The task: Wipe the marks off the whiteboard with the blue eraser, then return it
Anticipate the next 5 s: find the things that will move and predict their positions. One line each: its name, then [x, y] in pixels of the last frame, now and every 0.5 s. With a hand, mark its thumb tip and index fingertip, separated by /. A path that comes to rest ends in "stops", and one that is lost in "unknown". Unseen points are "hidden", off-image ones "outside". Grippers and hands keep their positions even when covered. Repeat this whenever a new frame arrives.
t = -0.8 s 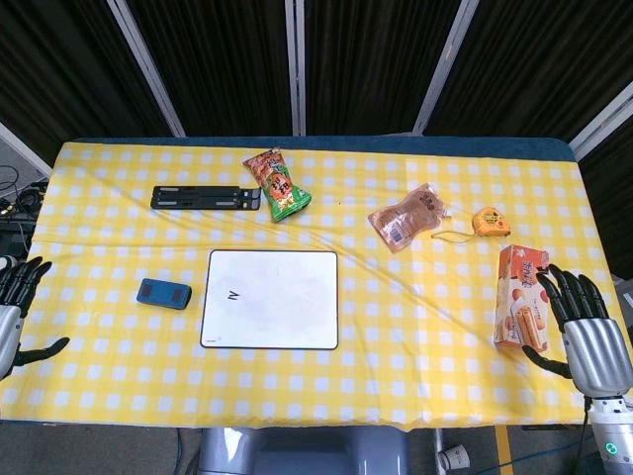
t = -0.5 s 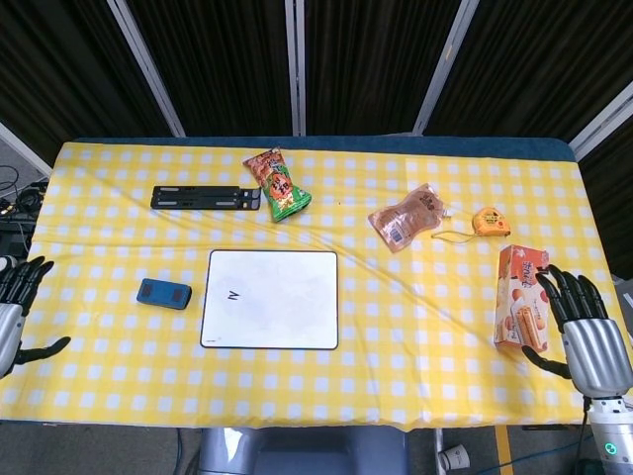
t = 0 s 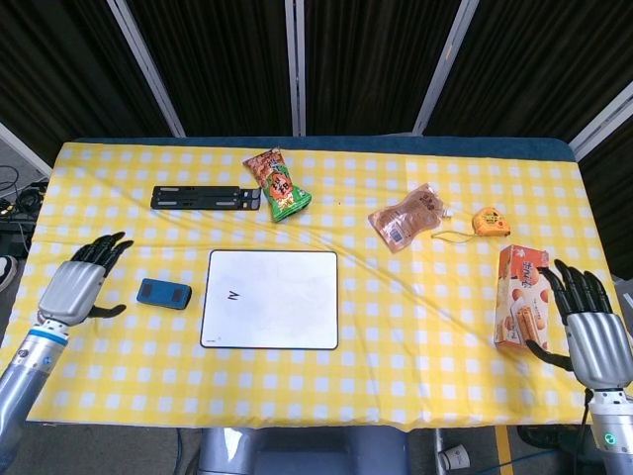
blue eraser: [164, 294] [164, 294] [164, 295] [187, 287] [233, 288] [252, 302] [249, 300] [243, 295] [267, 316] [241, 293] [254, 305]
left hand: [126, 307]/[133, 241] [157, 308]/[172, 268] [170, 312]/[183, 282] [195, 304]/[205, 275] [241, 305]/[251, 277] [261, 319]/[270, 292] [258, 316]/[266, 289] [253, 311]/[259, 284] [274, 332]/[283, 305] [251, 308]/[256, 282] [263, 321]/[269, 294]
right hand: [527, 341]/[540, 268] [532, 339]/[546, 267] stops

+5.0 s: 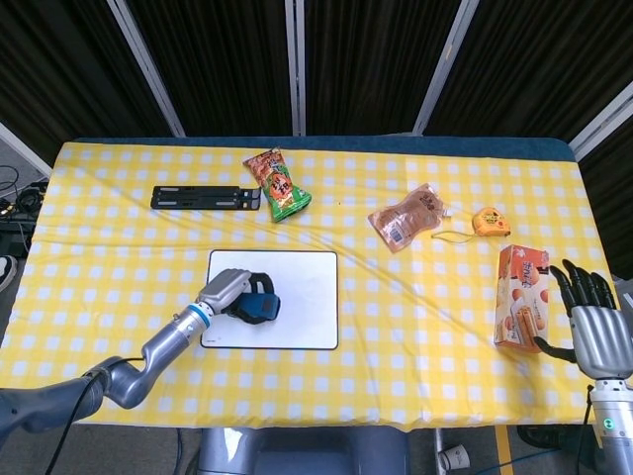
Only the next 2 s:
blue eraser: [254, 305] [247, 298] [222, 274] [191, 281] [166, 286]
left hand: [263, 321]/[269, 294] [255, 313]/[261, 286] [230, 290]/[235, 262] [199, 297]/[210, 252] [173, 302]/[190, 243]

